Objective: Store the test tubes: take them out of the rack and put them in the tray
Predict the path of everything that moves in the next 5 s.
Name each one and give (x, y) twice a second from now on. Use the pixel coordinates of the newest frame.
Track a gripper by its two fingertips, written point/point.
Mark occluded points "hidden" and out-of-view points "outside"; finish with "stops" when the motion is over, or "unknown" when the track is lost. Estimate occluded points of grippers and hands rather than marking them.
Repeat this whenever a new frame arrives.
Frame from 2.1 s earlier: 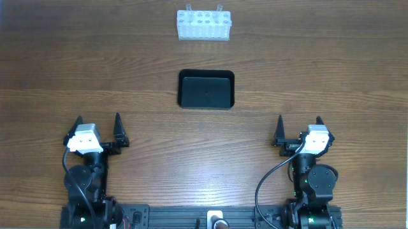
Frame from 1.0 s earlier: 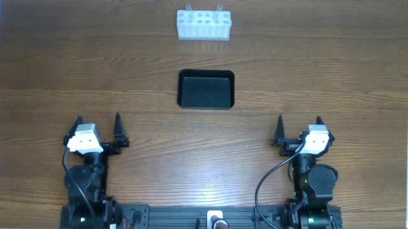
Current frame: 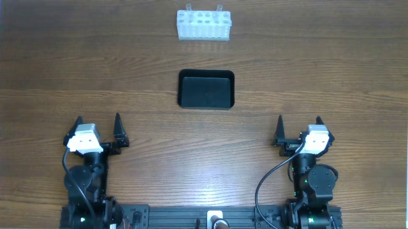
robot's left gripper: (83, 117)/(117, 114) (71, 91)/(110, 88) (112, 23)/(152, 29) (160, 14)/(193, 17) (175, 9)/(204, 12) (179, 4)/(208, 6) (182, 7)/(207, 9) (183, 10)/(206, 12) (191, 11)/(199, 12) (194, 9)/(197, 10) (195, 10)/(198, 10)

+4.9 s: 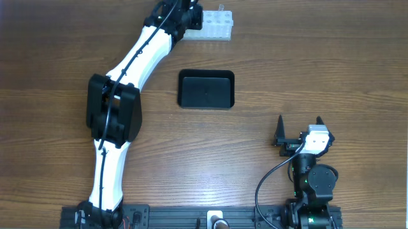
clear test tube: hidden hidden hidden (186, 67) (187, 83) (189, 91) (191, 93) stops
robot's left gripper: (194, 9)/(197, 10) (195, 6)/(198, 6) (187, 1)/(190, 1) (183, 52)/(186, 52) (188, 69)/(191, 68) (191, 76)/(194, 76) (193, 78)/(195, 78) (193, 77)/(199, 76) (194, 60)/(204, 60) (188, 10)/(209, 11) outside/(202, 0)

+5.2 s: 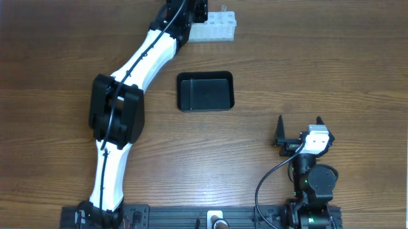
clear test tube: hidden hidden hidden hidden (189, 2) (192, 30) (196, 65) (198, 89) (200, 94) (208, 94) (215, 94)
robot's left gripper: outside (191, 3)/(201, 3) (195, 3)/(198, 3) (194, 1)/(197, 1) outside (191, 33)/(194, 33) (198, 63)/(201, 62) (200, 73)/(203, 73) (202, 79)/(204, 79) (199, 79)/(208, 78) (185, 60)/(215, 56)

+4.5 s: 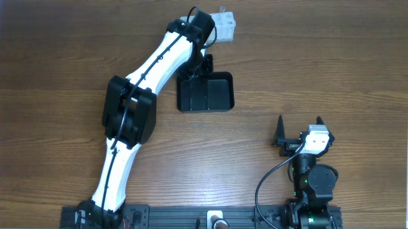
clear test tube: (208, 94) (215, 94) (222, 94) (226, 94) stops
robot's left gripper: (199, 79)/(208, 78) (185, 60)/(215, 56) (124, 22)/(166, 14) (88, 59)/(126, 50) (66, 87)/(103, 88) (67, 99)/(103, 102) (74, 114)/(103, 106) (79, 119)/(111, 112) (85, 117)/(118, 113) stops

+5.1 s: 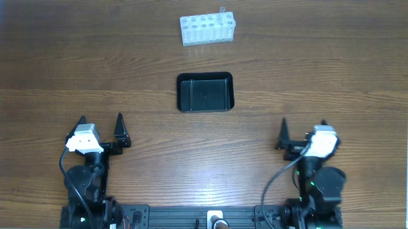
robot's right gripper: (285, 118)/(320, 120) (350, 112)/(401, 130) (267, 36)/(312, 34) (214, 21)/(248, 15) (208, 16)/(237, 13) (208, 19)/(234, 18) (206, 16)/(232, 15) (217, 15)/(224, 15) (220, 15)/(221, 15) outside (220, 3)/(222, 3)

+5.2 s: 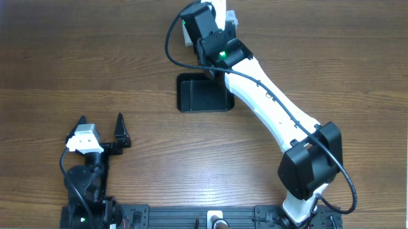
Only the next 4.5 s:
clear test tube: hidden (206, 74) (205, 87) (203, 92) (202, 93) (201, 94) (206, 97) (210, 102) stops
robot's right gripper: (215, 27)/(217, 27) (208, 58)/(210, 58) (207, 71)/(209, 71) (205, 75)/(207, 75) (204, 77)/(206, 77) (202, 78)/(206, 78) (192, 65)/(202, 67) (198, 16)/(228, 18) (213, 7)/(243, 8) (211, 11)/(239, 10)

